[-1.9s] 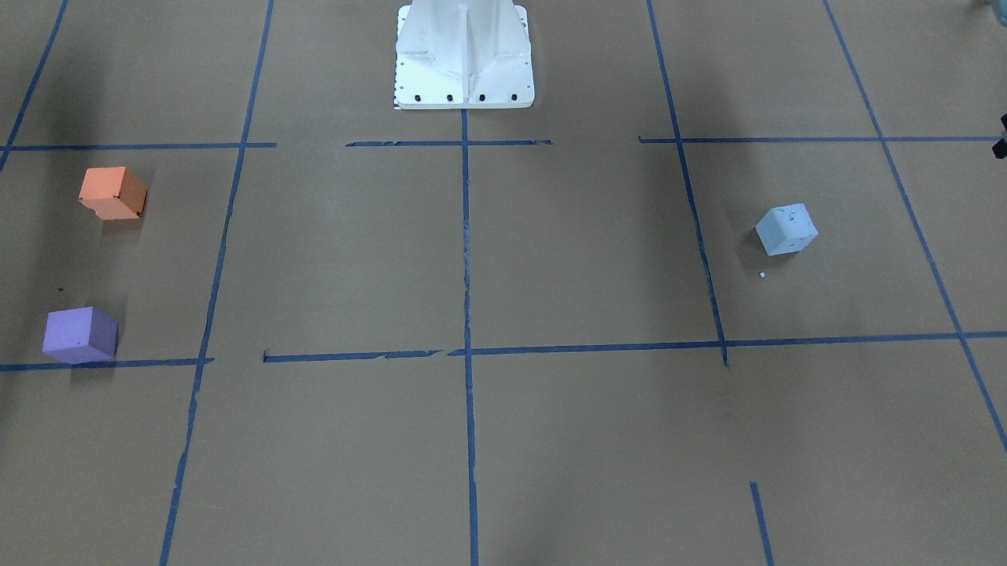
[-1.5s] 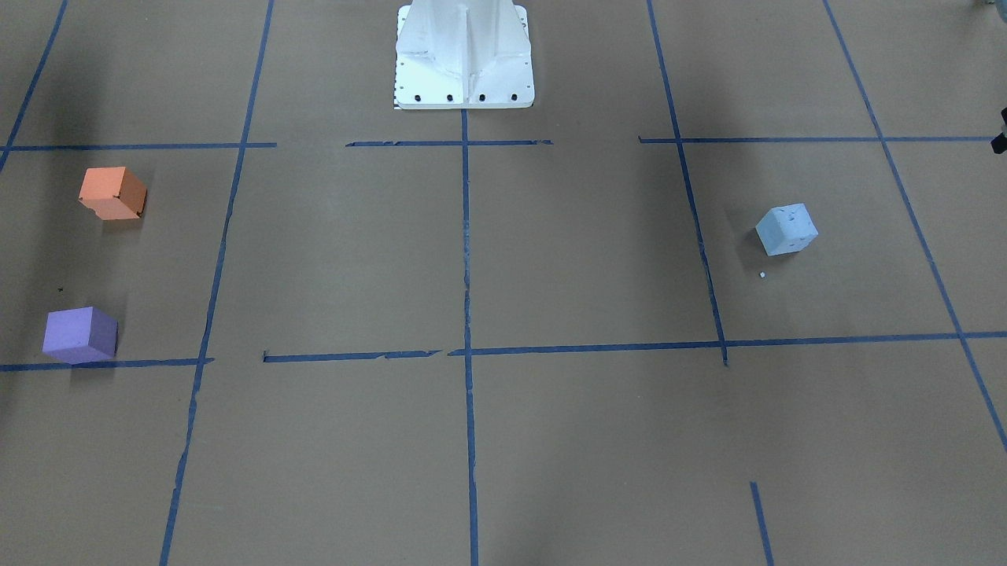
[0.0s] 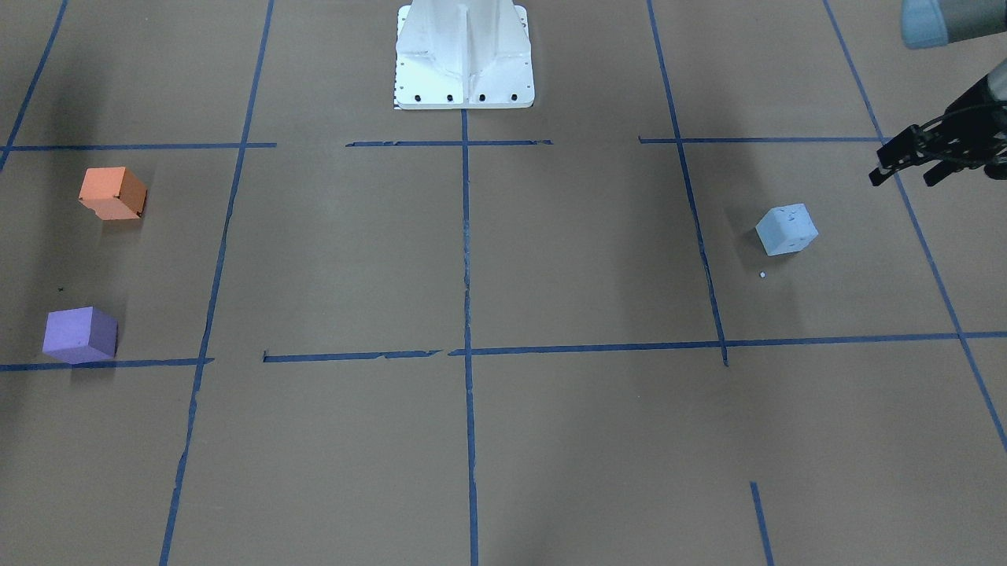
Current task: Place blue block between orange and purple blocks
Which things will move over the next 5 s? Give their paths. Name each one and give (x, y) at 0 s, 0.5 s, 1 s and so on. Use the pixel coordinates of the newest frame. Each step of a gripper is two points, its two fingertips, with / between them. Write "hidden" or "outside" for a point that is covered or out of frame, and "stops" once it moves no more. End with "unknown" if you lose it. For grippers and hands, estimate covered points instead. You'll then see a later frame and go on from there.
light blue block: (785, 230) (785, 230) (785, 230) (770, 230) (754, 231) (699, 229) (572, 237) (469, 261) stops
robot's left gripper: (926, 183)/(876, 182) (843, 225)/(795, 234) (813, 231)/(767, 241) (808, 230)/(762, 240) (780, 232)/(750, 237) (630, 229)/(597, 225) (500, 249)/(465, 247) (479, 264)/(446, 263) (497, 260)/(440, 258) (620, 229)/(559, 224) (667, 203)/(607, 198)
robot's right gripper: outside outside outside outside outside outside (86, 189)/(32, 202) (213, 204)/(162, 212) (342, 209)/(292, 213) (436, 239)/(385, 240) (490, 261)/(436, 258)

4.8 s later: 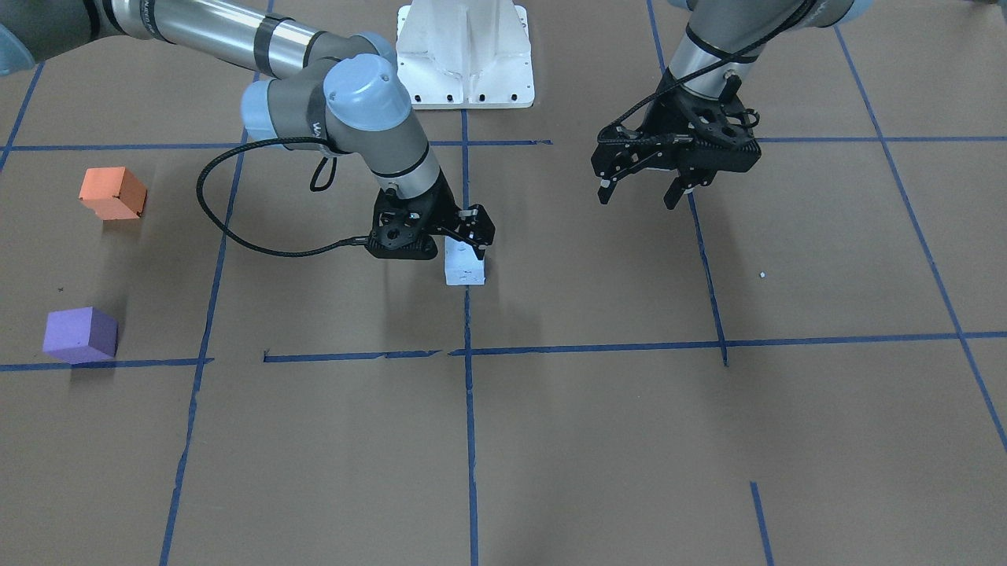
light blue block: (464, 263) (461, 266) (457, 270) (400, 265) (248, 246) (148, 246) (95, 248) stops
robot's left gripper: (663, 206)/(603, 200) (668, 200)/(608, 194) (672, 195)/(612, 189) (675, 194)/(615, 188) (680, 194)/(620, 189) (681, 193)/(622, 188) (680, 191)/(620, 186) (678, 189)/(619, 185) (679, 189)/(620, 185) (699, 193)/(641, 191) (786, 184)/(724, 176)
robot's right gripper: (481, 260)/(427, 257) (498, 262)/(445, 258) (490, 263)/(447, 262) (453, 272)/(418, 272) (294, 246)/(256, 248) (144, 243)/(106, 243) (120, 251)/(84, 249) (125, 253)/(82, 251) (119, 240)/(60, 238) (14, 199)/outside outside

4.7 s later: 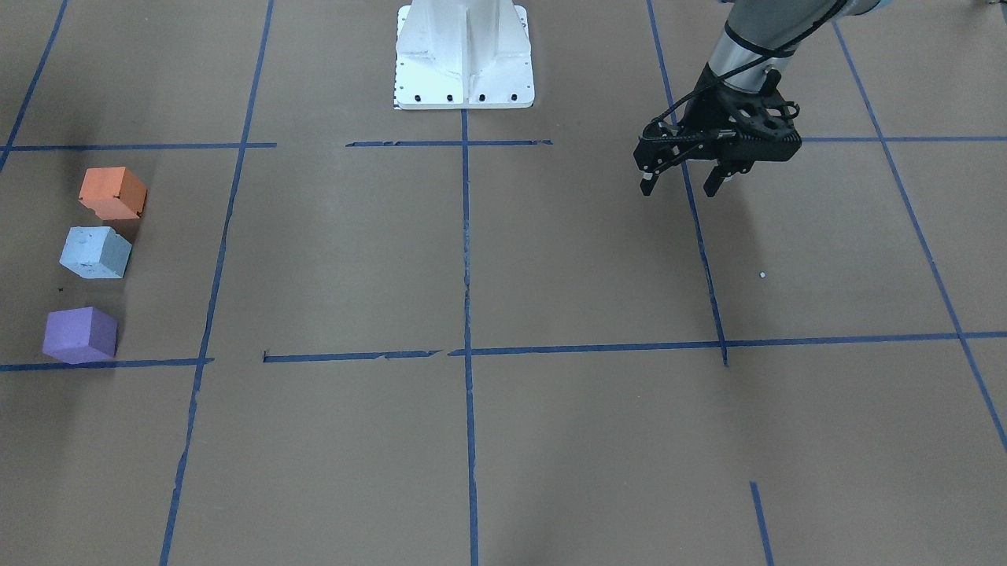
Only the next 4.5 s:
robot's left gripper: (722, 192)/(664, 188) (839, 177)/(775, 167) (970, 149)/(903, 134) outside/(1005, 147) outside outside outside stops

